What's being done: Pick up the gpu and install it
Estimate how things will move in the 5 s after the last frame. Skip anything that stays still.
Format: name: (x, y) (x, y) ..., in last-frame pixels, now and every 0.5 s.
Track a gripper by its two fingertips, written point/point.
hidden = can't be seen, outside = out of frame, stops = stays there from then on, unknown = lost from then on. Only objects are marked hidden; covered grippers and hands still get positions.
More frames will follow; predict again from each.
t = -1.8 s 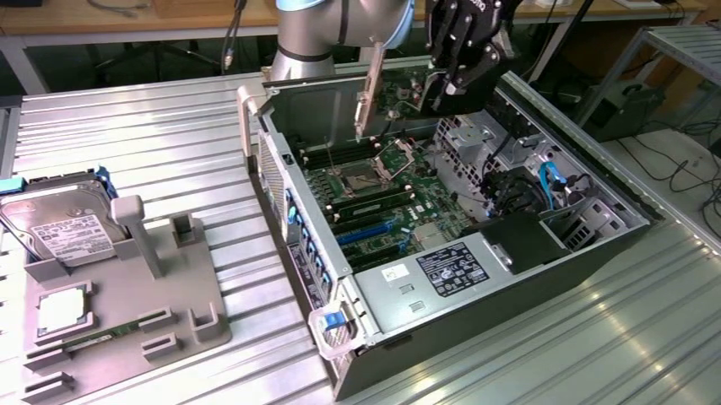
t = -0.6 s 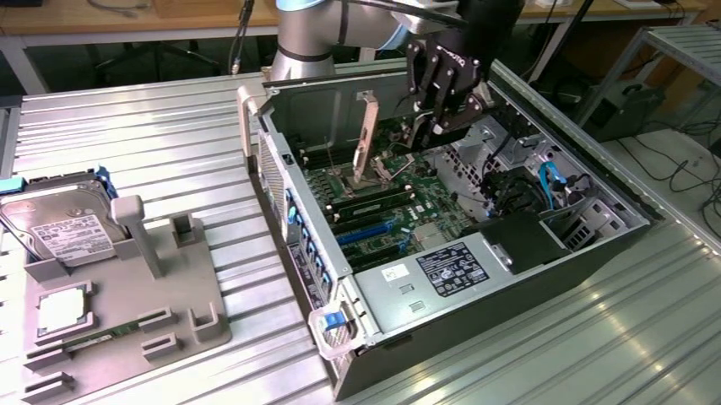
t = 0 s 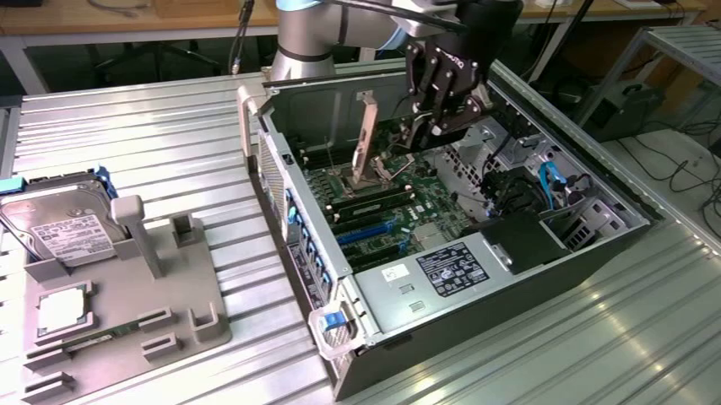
graphics card with metal bracket: (412, 128) (409, 133) (406, 137) (403, 139) (403, 141) (403, 143) (401, 145) (395, 152) (393, 156) stops
gripper: (419, 134)/(427, 143) (417, 138)/(425, 147) (414, 139)/(421, 148) (412, 143)/(419, 152) (414, 145)/(420, 154) (413, 146)/(420, 156) (410, 151)/(417, 161) (405, 156)/(412, 166) (401, 160)/(408, 170) (401, 164)/(407, 173) (402, 166)/(408, 176)

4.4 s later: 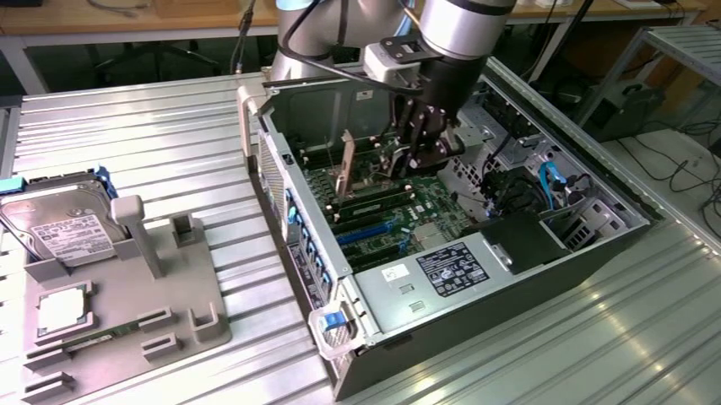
graphics card with metal bracket: (391, 159) (390, 160) (389, 161) (388, 162) (388, 163) (385, 166) (382, 171) (381, 178) (377, 182) (375, 187) (372, 193)
gripper: (401, 163)/(407, 172) (402, 166)/(408, 175) (402, 166)/(408, 176) (401, 167)/(407, 176) (398, 168)/(405, 177) (398, 170)/(404, 179) (393, 173)/(400, 183) (392, 180)/(399, 190) (389, 185)/(395, 194) (386, 190)/(392, 200) (383, 195)/(389, 204)

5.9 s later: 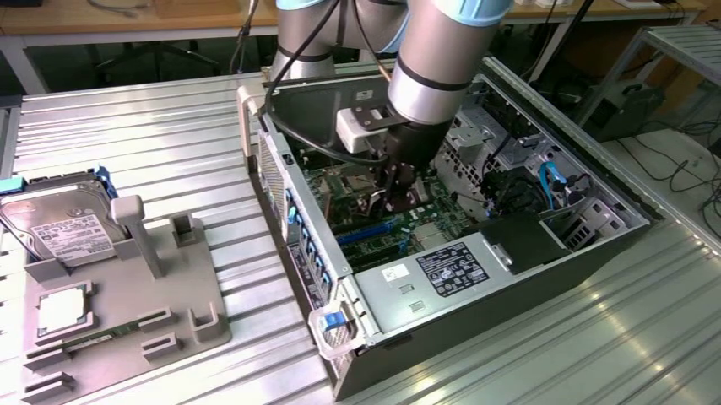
graphics card with metal bracket: (368, 202) (366, 207) (363, 210) (363, 211) (363, 211) (362, 211) (361, 213) (361, 215) stops
gripper: (380, 203)/(385, 212) (377, 206)/(383, 216) (374, 209)/(380, 219) (373, 212)/(379, 221) (373, 212)/(379, 221) (373, 212)/(378, 221) (372, 212)/(377, 222) (371, 214)/(376, 224) (369, 215)/(375, 225) stops

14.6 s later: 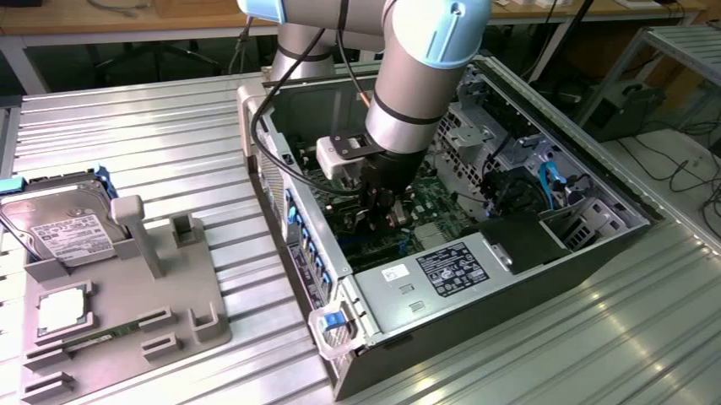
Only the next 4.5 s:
gripper: (361, 223)/(366, 233) (361, 223)/(366, 233) (361, 223)/(366, 233) (362, 223)/(367, 232) (362, 224)/(367, 234) (361, 225)/(366, 234) (361, 225)/(366, 234) (361, 223)/(367, 236) (362, 219)/(369, 233) (365, 208)/(373, 222)

